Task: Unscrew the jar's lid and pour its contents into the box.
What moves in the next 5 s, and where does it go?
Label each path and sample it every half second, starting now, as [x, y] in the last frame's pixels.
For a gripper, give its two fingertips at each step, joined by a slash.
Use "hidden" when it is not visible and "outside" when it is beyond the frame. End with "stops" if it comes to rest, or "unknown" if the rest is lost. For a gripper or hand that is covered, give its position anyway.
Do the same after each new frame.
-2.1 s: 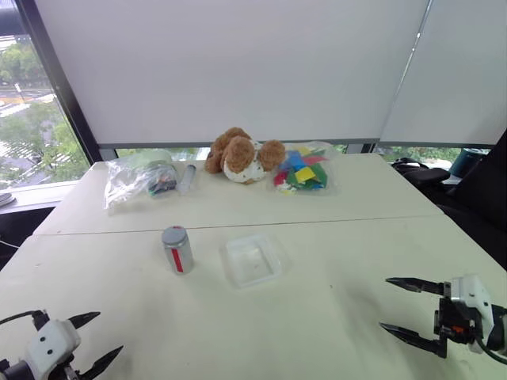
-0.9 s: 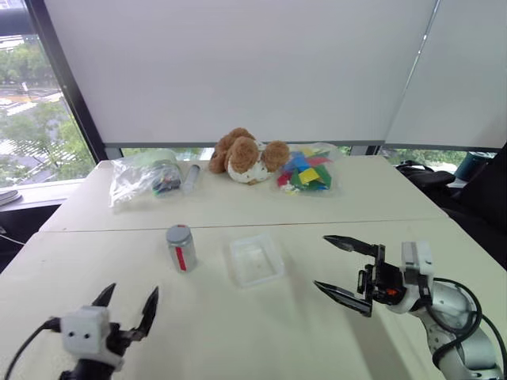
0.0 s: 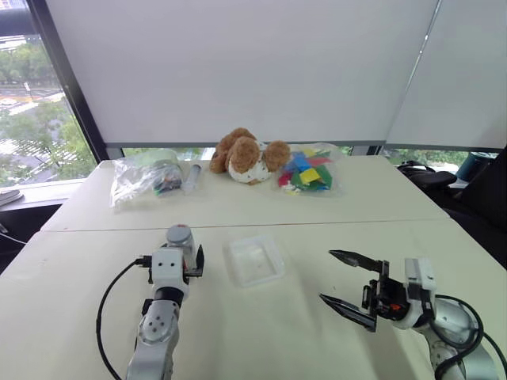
silver jar with red stripe: [182, 251] [184, 250] [193, 253] [225, 254] [239, 263] [244, 281] [241, 269] [237, 249] [240, 252] [239, 256] [237, 260]
gray lid with red mark: [178, 234] [181, 234] [190, 232] [223, 232] [239, 240] [246, 256] [242, 245] [235, 228] [238, 230] [237, 235] [236, 239]
left gripper: [164, 245]/[200, 244] [170, 242]/[198, 241] [198, 242]/[211, 260] [231, 243]/[243, 262] [246, 251]/[256, 274] [252, 264]/[259, 298] [248, 254]/[257, 283] [242, 238]/[254, 258] [245, 241]/[258, 261] [245, 245]/[256, 265] [245, 248]/[255, 270]
right gripper: [329, 251]/[318, 294] [326, 245]/[314, 287] [288, 207]/[275, 242] [245, 208]/[229, 239] [230, 224]/[221, 255] [227, 244]/[236, 277] [229, 230]/[233, 267] [230, 206]/[224, 246] [223, 204]/[216, 242] [231, 210]/[226, 250] [241, 214]/[239, 253]

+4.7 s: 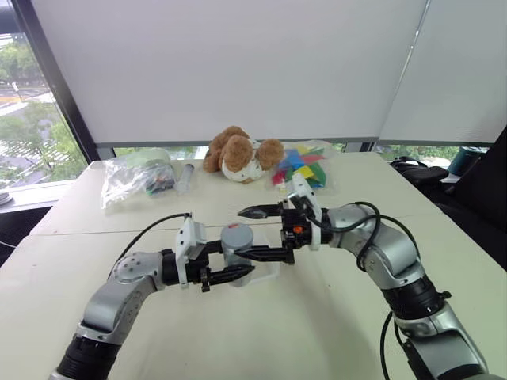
gray lid with red mark: [237, 237] [236, 241] [237, 242] [238, 243] [237, 243] [237, 243] [237, 243] [238, 243] [238, 243] [238, 242] [289, 230]
right gripper: [237, 214]/[234, 253] [243, 215]/[243, 253] [226, 216]/[225, 255] [226, 218]/[225, 257] [238, 222]/[240, 260] [228, 220]/[229, 259] [223, 218]/[223, 257] [229, 219]/[232, 257] [225, 221]/[229, 260] [221, 223]/[224, 255] [279, 216]/[275, 236]

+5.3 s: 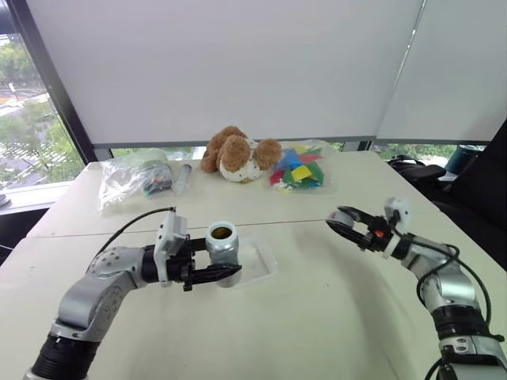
silver jar with red stripe: [224, 255] [215, 243] [206, 211] [220, 208] [237, 212] [231, 199] [211, 196] [154, 231] [97, 266] stops
gray lid with red mark: [341, 220] [365, 256] [372, 261] [372, 261] [372, 261] [372, 261] [372, 261] hidden hidden hidden hidden
left gripper: [232, 244]/[242, 267] [223, 234]/[232, 253] [211, 204]/[222, 219] [227, 192]/[231, 213] [242, 209]/[250, 206] [235, 191]/[240, 199] [213, 183]/[220, 201] [147, 222]/[167, 228] [82, 260]/[113, 256] [79, 279]/[117, 281] [80, 292]/[116, 299]
right gripper: [337, 207]/[326, 221] [366, 245]/[351, 254] [380, 238]/[362, 267] [356, 249]/[341, 283] [353, 246]/[334, 277] [345, 242]/[327, 272] [334, 239]/[317, 270] [308, 237]/[296, 276] [281, 235]/[275, 281] [307, 245]/[301, 291] [325, 253]/[319, 298]

